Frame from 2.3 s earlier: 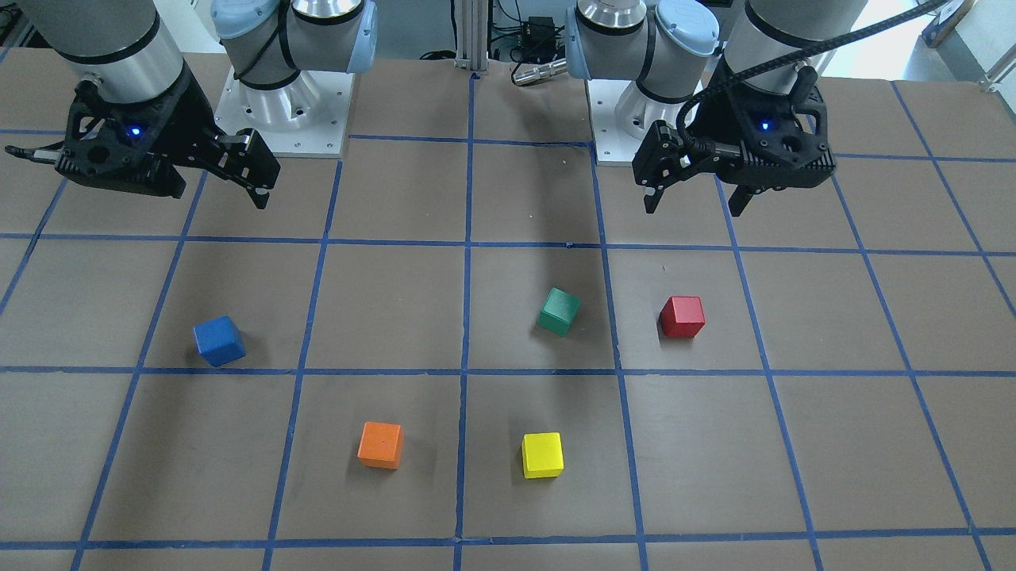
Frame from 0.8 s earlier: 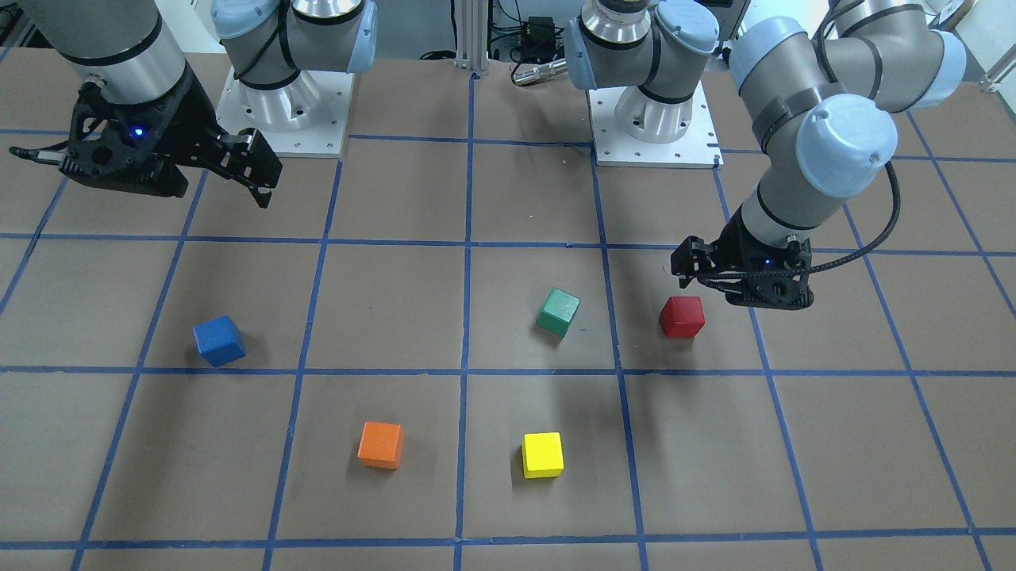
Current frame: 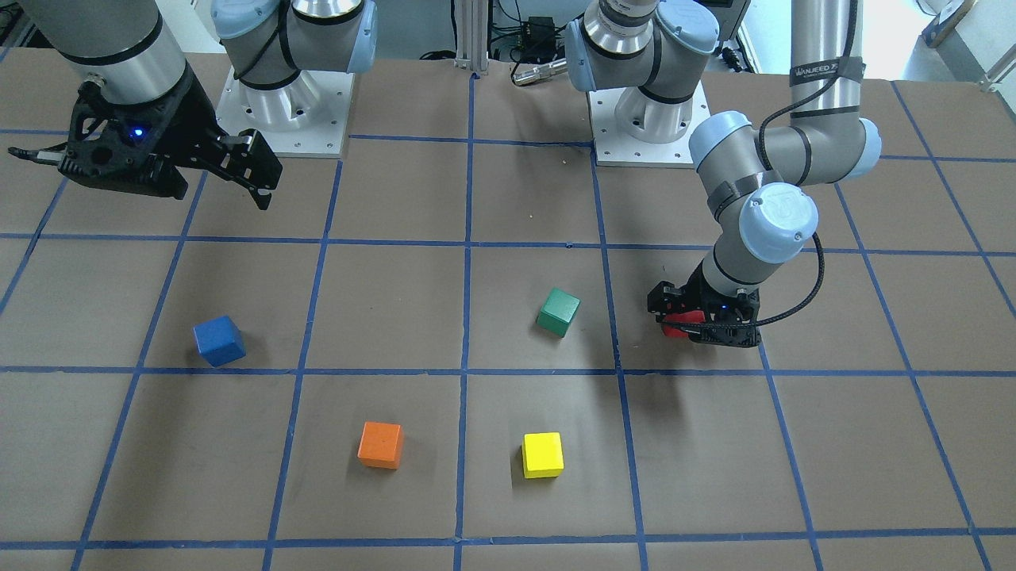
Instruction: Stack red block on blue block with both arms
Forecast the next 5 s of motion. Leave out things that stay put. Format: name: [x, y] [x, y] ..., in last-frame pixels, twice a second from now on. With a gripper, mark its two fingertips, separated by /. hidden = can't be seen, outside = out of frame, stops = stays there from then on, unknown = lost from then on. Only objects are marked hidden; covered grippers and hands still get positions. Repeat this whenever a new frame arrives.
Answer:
red block: [683, 317] [683, 317] [636, 325] [583, 334] [531, 342] [480, 349] [460, 357] stops
robot's left gripper: [714, 322]/[661, 317] [701, 327]/[663, 324] [703, 336]/[671, 334] [648, 348]/[611, 347] [513, 351]/[476, 352] [480, 354]/[446, 355] [485, 367]/[441, 369] [553, 358]/[484, 357] [714, 260]/[633, 251] [745, 219]/[664, 213] [739, 226]/[660, 224]
robot's right gripper: [264, 204]/[187, 194] [264, 204]/[187, 194] [265, 204]/[188, 195] [264, 204]/[187, 195] [263, 205]/[186, 196] [264, 204]/[187, 195] [259, 207]/[182, 197] [258, 213]/[181, 203] [284, 275]/[208, 268] [359, 319]/[287, 317] [413, 334]/[346, 337]

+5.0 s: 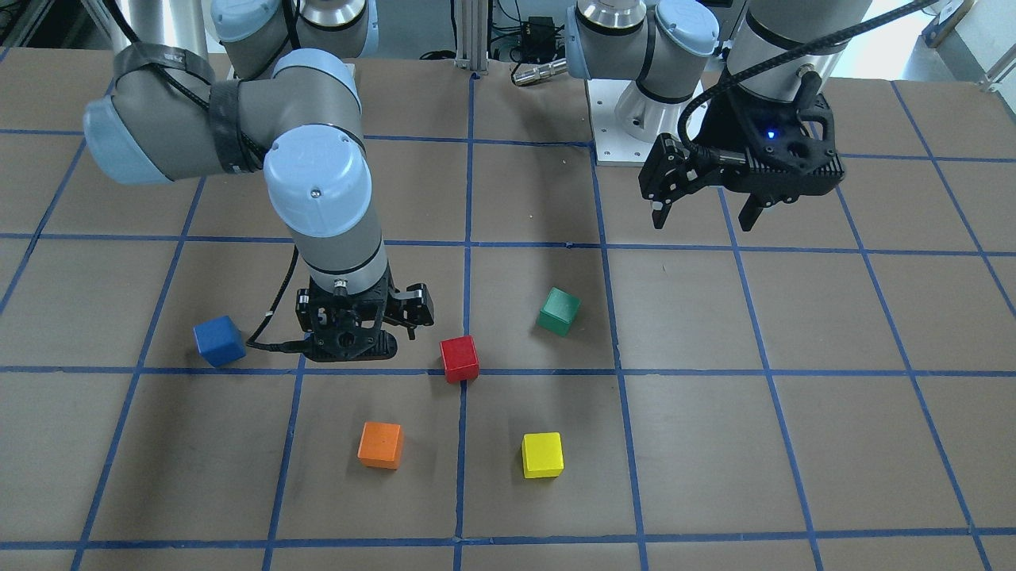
red block: [460, 358] [460, 358] [460, 358] [460, 358] [460, 358] [434, 353] [376, 343] [318, 332] [270, 325] [240, 325] [209, 325]
robot's right gripper: [410, 333]/[342, 336] [448, 348]/[386, 353] [476, 360]/[417, 367] [479, 358]/[422, 365] [485, 352]/[429, 360] [476, 355]/[438, 360] [459, 351]/[424, 354] [370, 329]/[332, 329] [286, 316]/[246, 318] [241, 315]/[202, 321] [223, 317]/[185, 325]

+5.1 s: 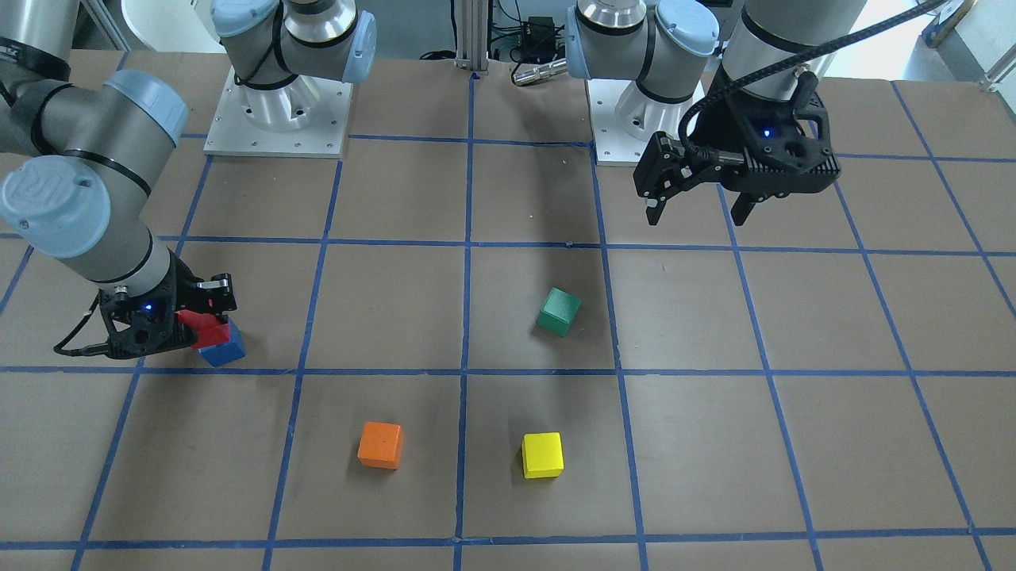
robot's right gripper: [223, 318]/[185, 326] [224, 322]/[186, 330] [228, 321]/[190, 328] [222, 321]/[184, 328] [215, 325]/[177, 332] [221, 328]/[184, 335] [227, 324]/[168, 335] [213, 308]/[144, 316] [191, 235]/[115, 230] [242, 205]/[166, 196] [263, 196]/[187, 188]

